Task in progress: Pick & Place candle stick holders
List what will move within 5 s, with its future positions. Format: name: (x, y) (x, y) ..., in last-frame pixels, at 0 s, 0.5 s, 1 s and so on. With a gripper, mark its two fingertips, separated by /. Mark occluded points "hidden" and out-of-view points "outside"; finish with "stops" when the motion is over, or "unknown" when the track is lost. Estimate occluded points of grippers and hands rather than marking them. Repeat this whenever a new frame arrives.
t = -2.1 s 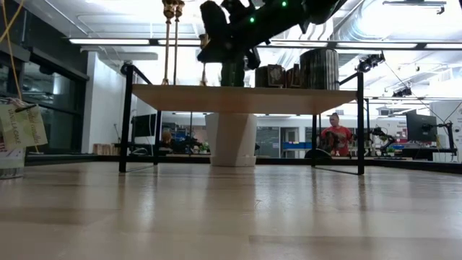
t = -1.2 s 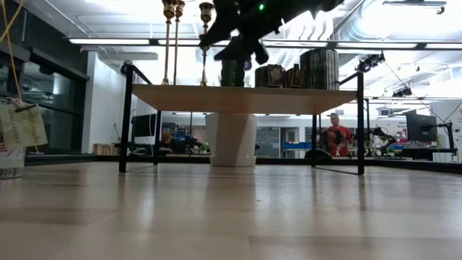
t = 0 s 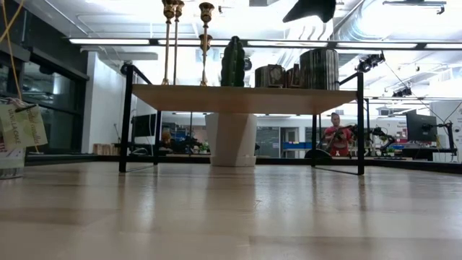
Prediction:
silver tin candle with paper tag: (3, 140) (3, 140) (3, 140) (3, 140) (3, 140) (3, 140) (3, 140) (17, 139) (35, 138) (61, 137) (124, 138)
robot's left gripper: outside outside (9, 18)/outside (1, 69)/outside outside outside outside outside outside (49, 125)/outside (112, 116)/(77, 115)
robot's right gripper: outside/(280, 20) (308, 17)/(306, 42) (338, 23)/(328, 50) (342, 21)/(328, 49) stops

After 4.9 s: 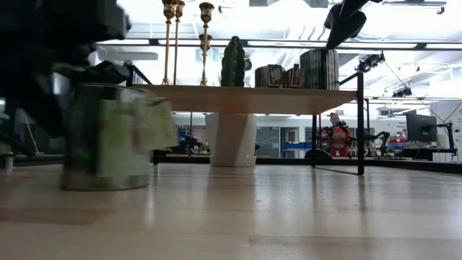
silver tin candle with paper tag: (109, 137) (186, 139) (202, 139) stops
robot's left gripper: (96, 125)/(56, 123) (172, 109)/(152, 109) (144, 97)/(121, 90) (92, 39)/(62, 27) (97, 24)/outside (105, 31)/(98, 4) (137, 36)/(134, 11) (126, 40)/(123, 19) (117, 55)/(107, 32) (109, 63)/(95, 40) (108, 67)/(95, 43)
robot's right gripper: (343, 19)/(329, 48) (342, 17)/(329, 48) outside/(333, 21) outside outside outside outside outside outside/(250, 6) outside/(261, 52) (257, 10)/(252, 58)

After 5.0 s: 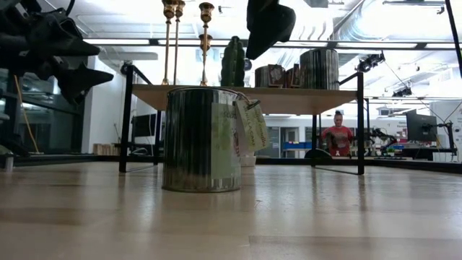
silver tin candle with paper tag: (202, 139) (202, 139) (202, 139) (202, 139) (201, 139) (199, 139) (198, 139) (206, 139) (229, 103) (249, 59) (255, 47)
robot's right gripper: (257, 11)/(252, 58) (252, 27)/(243, 60) (222, 40)/(224, 73) (204, 75)/(210, 96) (198, 86)/(207, 109) (190, 115)/(200, 134) (182, 112)/(193, 131) (190, 115)/(200, 132) (210, 85)/(225, 110) (227, 31)/(254, 66) (237, 20)/(266, 46)

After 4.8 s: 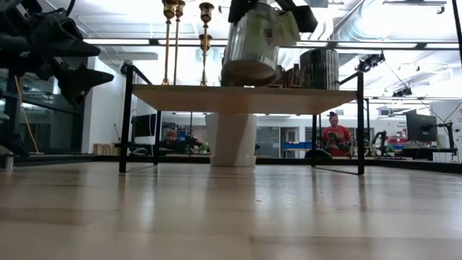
silver tin candle with paper tag: (252, 44) (258, 50) (265, 58) (274, 65) (277, 66) (278, 66) (277, 66) (277, 70) stops
robot's right gripper: (233, 23)/(262, 52) (242, 31)/(271, 53) (245, 46)/(273, 61) (255, 56)/(283, 67) (260, 60)/(288, 69) (260, 60)/(289, 69) (259, 60)/(287, 69) (257, 58)/(288, 69) (257, 59)/(287, 70) (262, 50)/(291, 62) (272, 9)/(298, 29)

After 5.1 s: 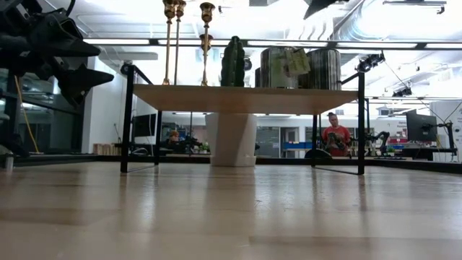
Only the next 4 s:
robot's right gripper: (276, 1)/(301, 22) outside/(309, 5) outside (350, 32)/(350, 32) (360, 41)/(360, 41) (361, 42)/(361, 42) (371, 55)/(371, 56) stops

